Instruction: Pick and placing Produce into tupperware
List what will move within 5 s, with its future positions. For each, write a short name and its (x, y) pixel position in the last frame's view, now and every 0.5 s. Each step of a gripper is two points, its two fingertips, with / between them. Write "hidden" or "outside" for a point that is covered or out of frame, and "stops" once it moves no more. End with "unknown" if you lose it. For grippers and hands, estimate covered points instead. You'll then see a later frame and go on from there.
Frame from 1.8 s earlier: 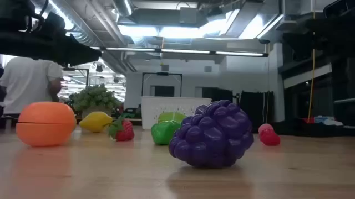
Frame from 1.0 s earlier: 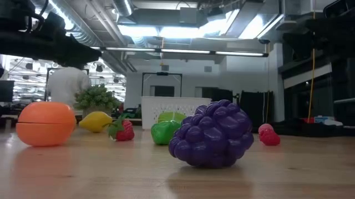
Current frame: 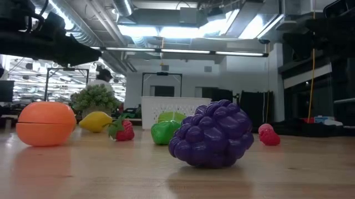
robot's left gripper: (99, 59)/(101, 55) (99, 59)/(101, 55) (99, 59)/(101, 55) (99, 59)/(101, 55) (101, 57)/(100, 51) (101, 55)/(92, 48) (105, 65)/(97, 59) (105, 67)/(97, 61) (106, 67)/(98, 61) (113, 60)/(106, 53) (116, 59)/(111, 53)
robot's right gripper: (307, 24)/(284, 36) (307, 24)/(284, 37) (307, 24)/(284, 36) (307, 24)/(284, 36) (307, 29)/(284, 43) (318, 31)/(289, 47) (295, 53)/(277, 65) (293, 45)/(276, 59) (289, 45)/(274, 61) (276, 34)/(268, 47) (278, 48)/(271, 57)

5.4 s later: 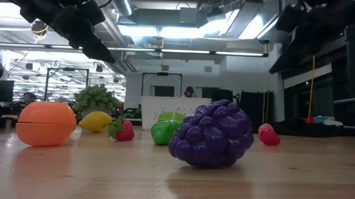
small pink toy berry: (266, 130) (266, 130) (266, 130) (266, 130) (266, 130) (265, 130) (265, 130) (245, 103) (230, 66) (217, 59) (206, 63)
robot's left gripper: (114, 62)/(109, 55) (114, 63)/(109, 56) (110, 74)/(105, 68) (108, 85)/(102, 80) stops
robot's right gripper: (278, 66)/(271, 73) (280, 96)/(273, 100) (277, 119)/(271, 120) (270, 134)/(264, 133) (269, 139)/(263, 136) (266, 138)/(262, 136) (265, 138)/(263, 137) (245, 109)/(243, 109) (225, 62)/(225, 64) (204, 59)/(205, 61) (203, 64)/(204, 66)

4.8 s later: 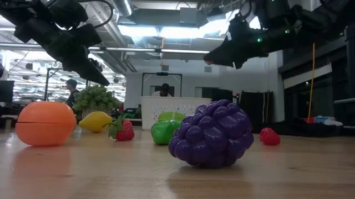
small pink toy berry: (209, 60) (201, 67) (184, 76) (180, 84) (185, 74) (184, 76) hidden hidden hidden hidden hidden
robot's right gripper: (203, 60)/(204, 62) (194, 67)/(196, 69) (177, 76)/(179, 77) (177, 86)/(179, 86) (184, 75)/(184, 77) (177, 91)/(177, 92) (177, 111)/(177, 111) (174, 107)/(175, 108) (174, 103)/(176, 106) (190, 64)/(190, 67) (210, 63)/(209, 66)

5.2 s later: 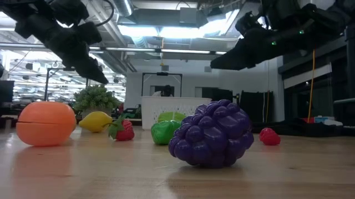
robot's left gripper: (107, 83)/(102, 76) (97, 82)/(94, 76) (104, 86)/(108, 82) (104, 85)/(108, 86) (103, 88)/(106, 89) (100, 103)/(103, 107) (94, 116)/(98, 121) (97, 125)/(100, 131) (97, 128)/(99, 135) (93, 129)/(92, 136) (91, 130)/(88, 135)
robot's right gripper: (210, 64)/(210, 66) (208, 64)/(210, 66) (209, 68)/(211, 70) (213, 77)/(214, 78) (213, 76)/(214, 78) (213, 76)/(213, 78) (212, 74)/(213, 76) stops

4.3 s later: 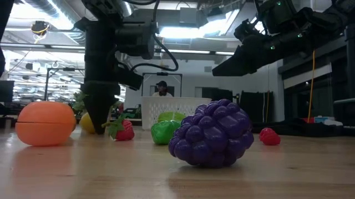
yellow toy lemon: (93, 122) (94, 122) (95, 122) (100, 99) (107, 79) (116, 63) (124, 50) (129, 52) (136, 54) (148, 58) (160, 61)
robot's left gripper: (96, 129)/(95, 136) (92, 129)/(88, 136) (92, 130)/(90, 135) (93, 124)/(89, 128) (112, 67)/(112, 66) (130, 53)/(129, 47) (134, 52)/(129, 45) (139, 43)/(136, 37) (146, 59)/(146, 55) (164, 62)/(167, 58) (176, 74)/(178, 71)
robot's right gripper: (212, 72)/(212, 74) (212, 72)/(212, 74) (212, 72)/(212, 74) (212, 72)/(212, 75) (212, 72)/(212, 75) (212, 72)/(212, 74) (212, 71)/(212, 74) (211, 65)/(210, 68) (210, 67)/(210, 70) (210, 69)/(211, 72) (214, 75)/(215, 77)

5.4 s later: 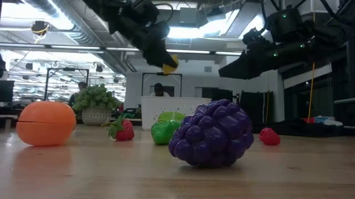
yellow toy lemon: (169, 64) (169, 76) hidden hidden hidden hidden hidden hidden hidden hidden hidden
robot's left gripper: (175, 70)/(176, 67) (171, 82)/(172, 79) (170, 102)/(171, 100) (167, 118)/(168, 117) (167, 118)/(167, 117) (167, 117)/(167, 116) (179, 76)/(179, 73) (159, 60)/(157, 56) (125, 50)/(120, 45) (115, 53)/(104, 47) (113, 51)/(100, 44)
robot's right gripper: (218, 73)/(219, 75) (219, 74)/(219, 77) (219, 75)/(219, 78) (219, 75)/(219, 78) (219, 75)/(219, 78) (219, 76)/(220, 78) (221, 73)/(221, 76) (224, 72)/(224, 75) (223, 71)/(223, 73) (228, 81)/(227, 84) (247, 81)/(242, 83)

